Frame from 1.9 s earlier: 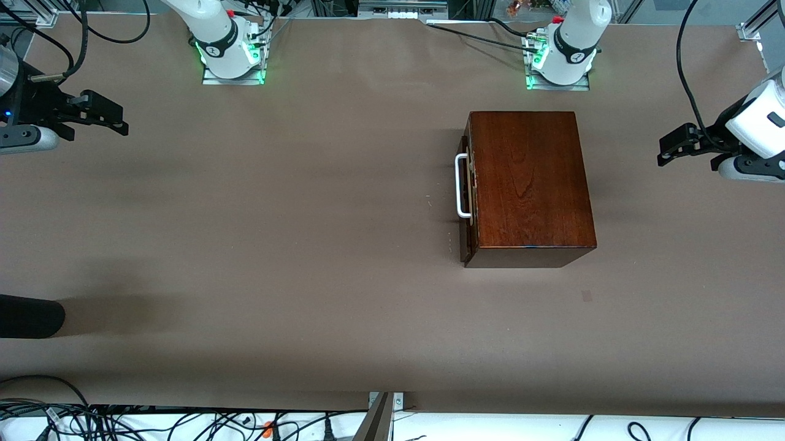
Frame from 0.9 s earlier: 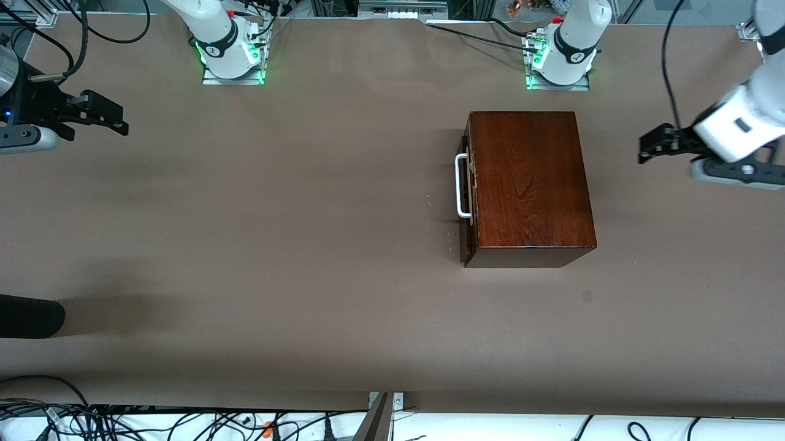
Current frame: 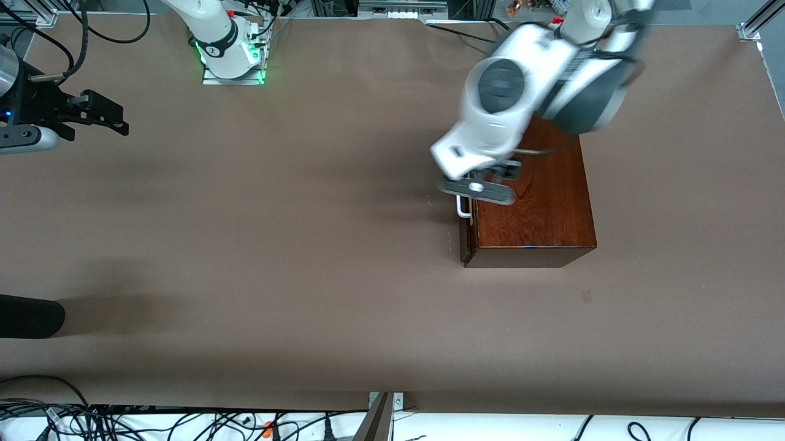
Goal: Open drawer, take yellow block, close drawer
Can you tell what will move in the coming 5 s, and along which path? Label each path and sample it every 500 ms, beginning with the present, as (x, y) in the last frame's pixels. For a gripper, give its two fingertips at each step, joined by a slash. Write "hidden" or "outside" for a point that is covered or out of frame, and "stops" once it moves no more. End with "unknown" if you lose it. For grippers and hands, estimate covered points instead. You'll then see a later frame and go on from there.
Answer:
wooden drawer with white handle: (519, 186) (519, 186) (519, 186) (510, 186) (501, 186) (493, 186) (490, 186) stops
robot's left gripper: (458, 170)/(499, 178) (423, 178)/(459, 182) (425, 181)/(459, 182) (429, 182)/(462, 181) (422, 187)/(455, 185) (398, 186)/(432, 185) (396, 185)/(429, 184) (395, 182)/(429, 182) (392, 172)/(428, 171) (459, 175)/(505, 173) (582, 184)/(635, 186)

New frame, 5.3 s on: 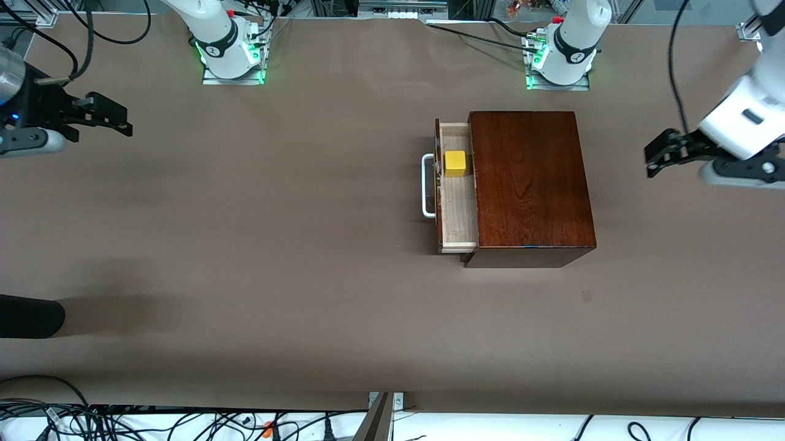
robot's left gripper: (649, 173)/(706, 177) (651, 158)/(704, 164) (657, 169)/(709, 175) (662, 170)/(715, 174) (665, 170)/(718, 175) (663, 169)/(715, 175) stops
robot's right gripper: (79, 137)/(129, 132) (173, 157)/(215, 139) (331, 149)/(359, 116) (418, 145)/(431, 111) (438, 168)/(444, 136) (449, 170)/(452, 140) (454, 172)/(455, 143) (452, 179)/(454, 151) (452, 181)/(453, 158) (451, 178)/(452, 162) (455, 156)/(459, 138)

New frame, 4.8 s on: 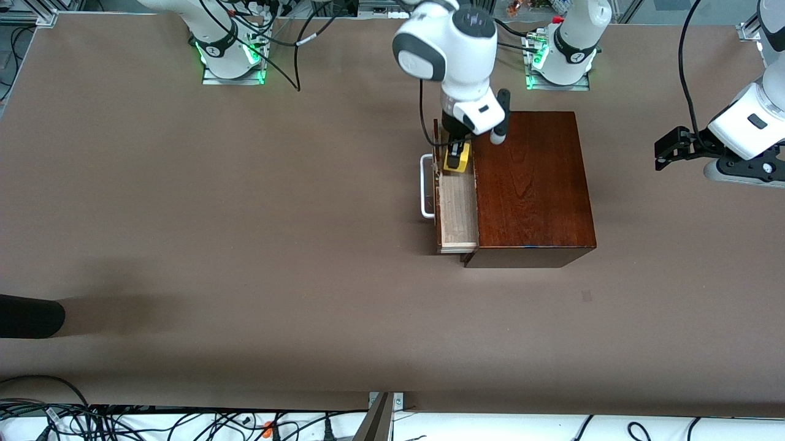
yellow block: (456, 157) (446, 142) (364, 175) (265, 209) (198, 219) (201, 220) (211, 221) (214, 229) (216, 235) stops
robot's right gripper: (453, 168)/(456, 151) (445, 147)/(452, 129) (346, 196)/(363, 178) (245, 213)/(266, 196) (187, 222)/(208, 211) (190, 218)/(209, 211) (200, 221)/(219, 217) (205, 237)/(225, 234) (179, 224)/(212, 218) (125, 173)/(165, 165) (83, 156)/(129, 147)

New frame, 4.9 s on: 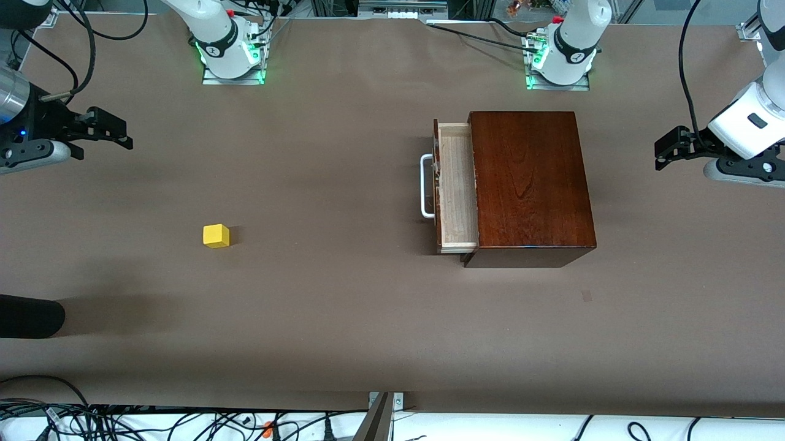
wooden drawer with white handle: (483, 186) (483, 186) (483, 186) (483, 186) (483, 186) (483, 186) (487, 186) (503, 186) (516, 186) stops
robot's left gripper: (659, 166)/(711, 172) (659, 169)/(711, 175) (659, 169)/(711, 176) (617, 163)/(668, 175) (475, 133)/(506, 162) (419, 152)/(426, 189) (420, 168)/(417, 202) (434, 169)/(432, 203) (447, 169)/(447, 203) (452, 171)/(454, 206) (467, 174)/(485, 209)
robot's right gripper: (84, 155)/(129, 146) (74, 155)/(119, 148) (55, 148)/(104, 150) stops

